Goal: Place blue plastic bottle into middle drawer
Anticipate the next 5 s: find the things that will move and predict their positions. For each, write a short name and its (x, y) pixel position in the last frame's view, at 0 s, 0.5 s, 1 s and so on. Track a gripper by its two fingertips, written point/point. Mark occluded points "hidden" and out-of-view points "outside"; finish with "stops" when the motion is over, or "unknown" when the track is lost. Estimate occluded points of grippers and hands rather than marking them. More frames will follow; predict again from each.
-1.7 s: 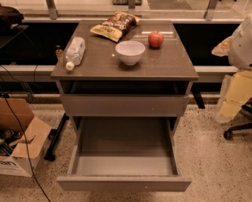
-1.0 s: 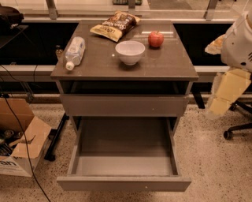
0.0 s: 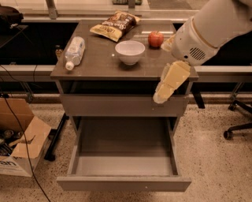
robot gripper with yellow fingers: (158, 100)/(162, 47) (156, 100)/(162, 48) (147, 97)/(157, 47) (135, 92)/(148, 47) (122, 88)/(139, 46) (114, 85)/(130, 45) (109, 83)/(123, 45) (100, 80)/(114, 44) (90, 77)/(105, 43) (79, 73)/(94, 40) (75, 71)/(89, 39)

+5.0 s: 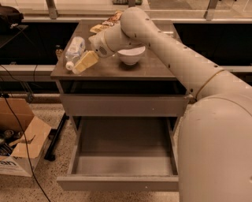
clear plastic bottle with blue-white label: (75, 52) (75, 52) (75, 52) (75, 52) (75, 52) (72, 52) (64, 50) (60, 49) (64, 49) (71, 50) (75, 54)
robot gripper with yellow fingers: (75, 71)/(89, 39) (69, 72)/(86, 41) (65, 71)/(83, 43) (62, 70)/(82, 45) (60, 69)/(82, 46) (60, 67)/(79, 47) (67, 61)/(77, 51) (71, 57)/(76, 52) (73, 55)/(78, 50) (81, 55)/(85, 50) (88, 58)/(92, 52)

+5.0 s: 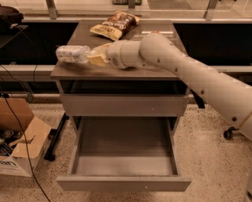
clear plastic bottle with blue-white label: (75, 54) (79, 66) (89, 79) (90, 79) (96, 85) (105, 102) (116, 117) (128, 129) (132, 135) (132, 139) (132, 143)
robot gripper with yellow fingers: (88, 58)/(92, 52) (95, 71)/(99, 63) (107, 84)/(110, 75) (108, 83)/(111, 74) (112, 88)/(116, 80) (120, 105)/(123, 97) (131, 121)/(134, 114) (143, 135)/(146, 128) (145, 140)/(148, 134) (144, 144)/(147, 138) (143, 148)/(145, 142)

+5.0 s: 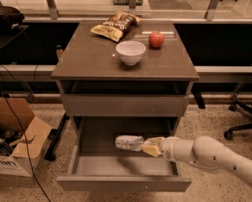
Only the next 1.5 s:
clear plastic bottle with blue-white label: (132, 143) (132, 147) (135, 149) (138, 149)
robot gripper with yellow fingers: (143, 148)/(145, 142) (142, 151)/(144, 145) (139, 155)/(147, 146) (136, 159)/(150, 145)

